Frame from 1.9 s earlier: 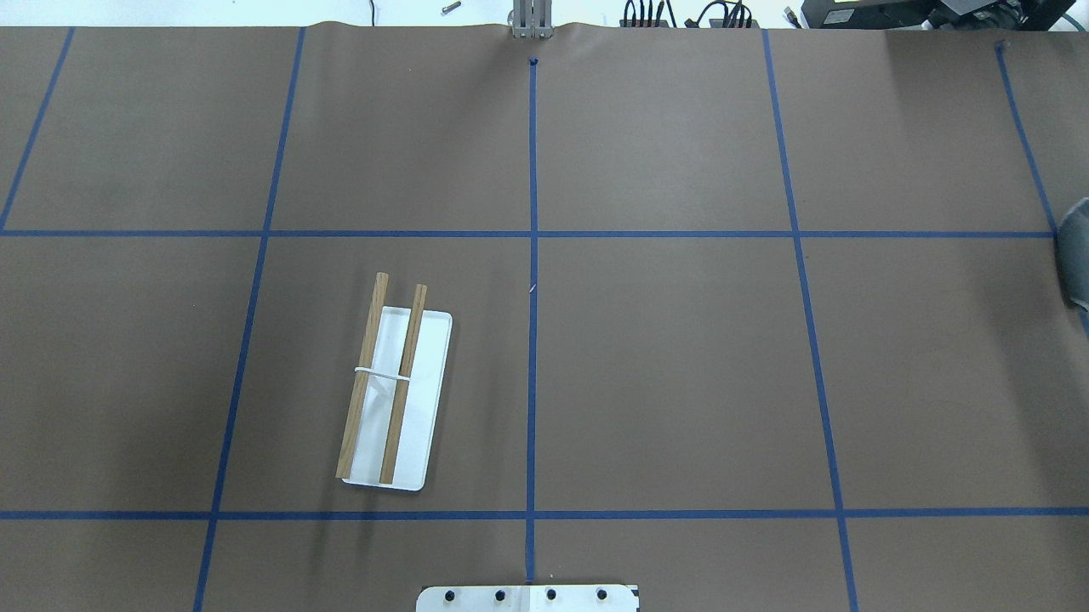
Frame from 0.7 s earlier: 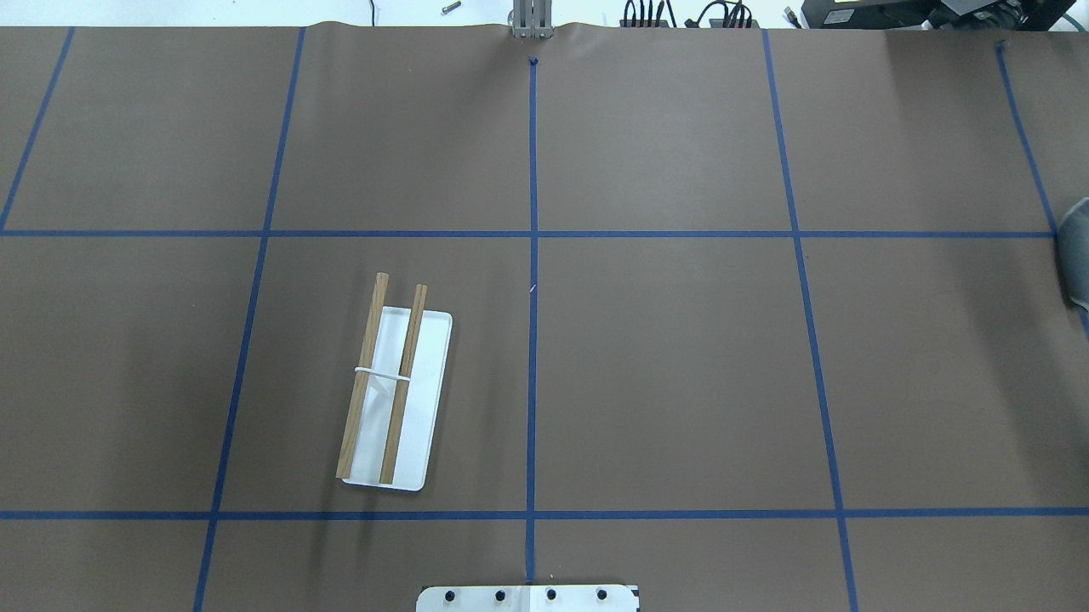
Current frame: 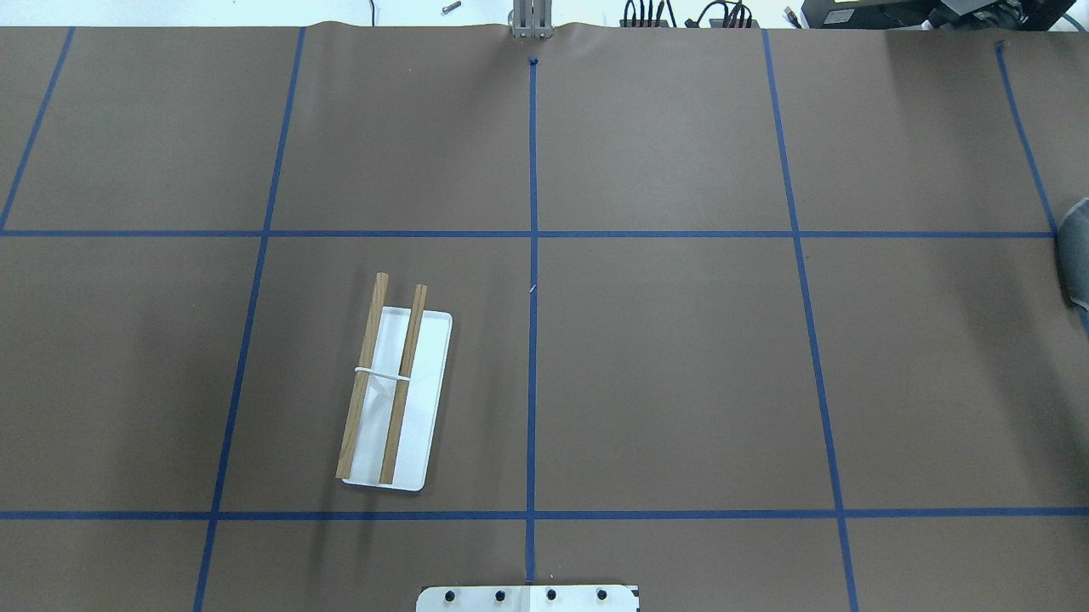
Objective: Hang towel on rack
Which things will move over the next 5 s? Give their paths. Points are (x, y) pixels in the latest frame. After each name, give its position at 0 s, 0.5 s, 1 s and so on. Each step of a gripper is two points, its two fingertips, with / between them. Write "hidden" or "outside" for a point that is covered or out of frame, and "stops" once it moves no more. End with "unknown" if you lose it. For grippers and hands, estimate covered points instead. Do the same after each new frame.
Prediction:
gray and blue towel: (1075, 255) (1075, 255) (1075, 255) (1075, 254) (1076, 250) (1076, 241) (1076, 235) (1049, 203) (963, 162) (801, 137) (663, 158)
robot's left gripper: outside outside outside outside outside outside outside outside outside (149, 66)/(207, 38) (323, 127)/(379, 90)
robot's right gripper: outside outside (1077, 284)/outside (1082, 287)/outside outside outside outside outside (1039, 131)/(1040, 131) (848, 108)/(849, 108) (696, 124)/(698, 124)

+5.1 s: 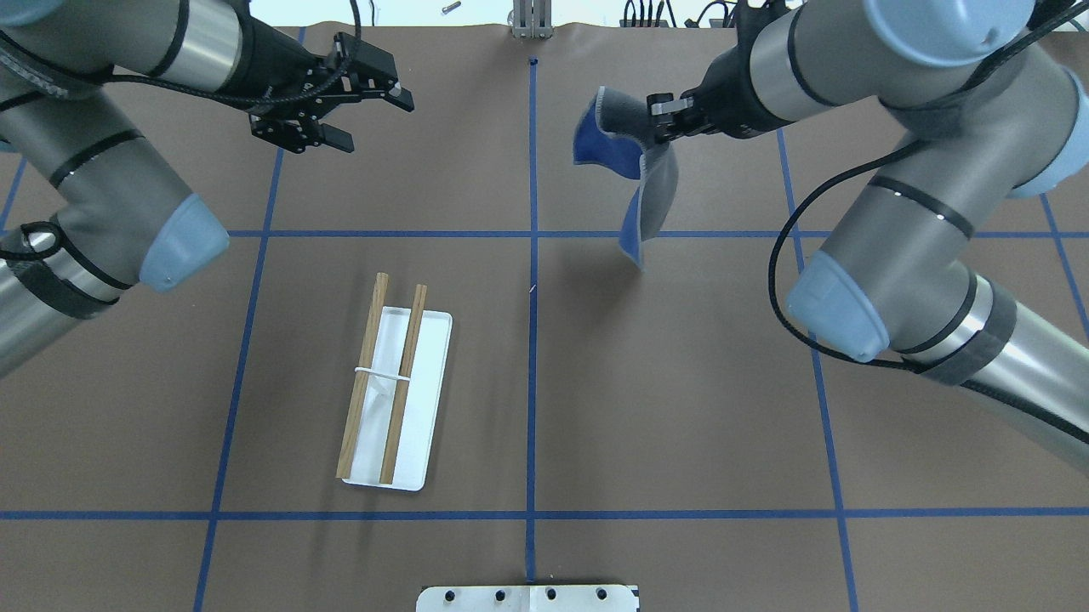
gray and blue towel: (631, 165) (544, 219) (512, 242) (514, 241) (529, 228) (532, 222) (534, 220) (533, 222) (530, 229) (522, 231) (514, 224)
robot's left gripper: (352, 141)/(408, 104) (428, 163)/(481, 122) (460, 160)/(500, 129) (467, 166)/(503, 139) (466, 167)/(503, 140) (472, 166)/(503, 142) (482, 169)/(509, 148) (488, 175)/(511, 158) (490, 173)/(507, 160) (497, 165)/(497, 165) (499, 165)/(499, 165)
robot's right gripper: (664, 134)/(665, 134) (559, 189)/(560, 189) (521, 214)/(522, 214) (525, 215)/(527, 215) (542, 195)/(543, 195) (547, 186)/(548, 186) (546, 179)/(548, 179) (543, 182)/(544, 182) (538, 195)/(540, 195) (538, 206)/(540, 206) (542, 197)/(559, 198)

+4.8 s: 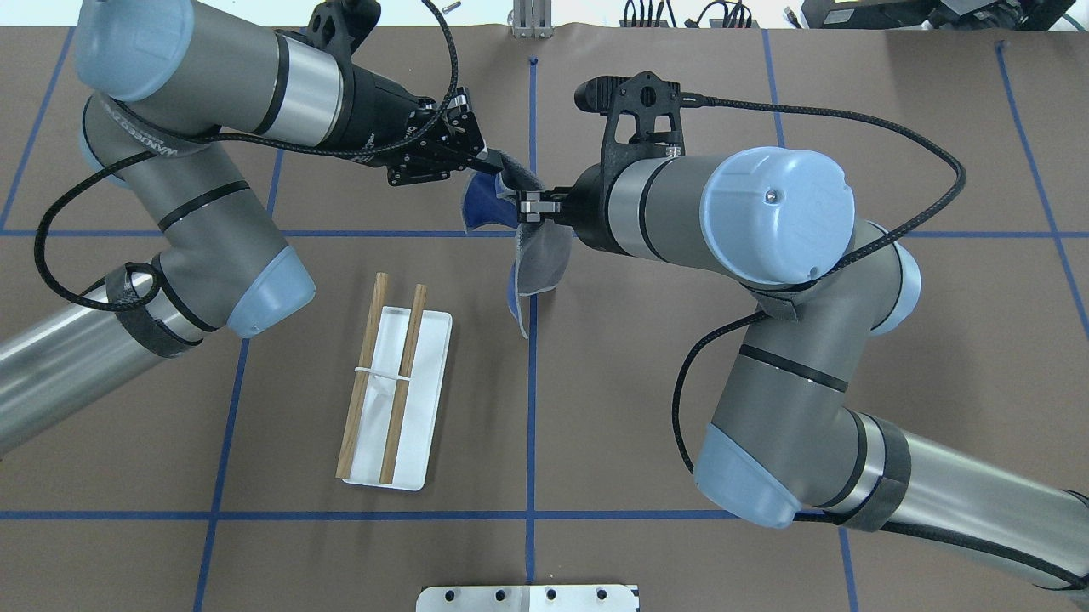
gray and blue towel: (522, 231) (495, 210) (489, 279) (441, 308) (415, 317) (388, 315) (388, 315) (397, 315) (406, 315) stops
robot's left gripper: (498, 165)/(499, 165) (492, 171)/(492, 171) (474, 216)/(475, 216) (411, 273)/(412, 273) (346, 304)/(346, 303) (271, 307)/(271, 307) (260, 305)/(260, 305) (249, 296)/(257, 295) (170, 255)/(215, 256) (33, 177)/(88, 195) outside
robot's right gripper: (539, 203)/(542, 203) (589, 172)/(646, 180) (717, 140)/(787, 139) (838, 129)/(907, 113) (934, 126)/(998, 102) (1010, 127)/(1073, 106) (1046, 143)/outside (1066, 146)/outside outside outside outside

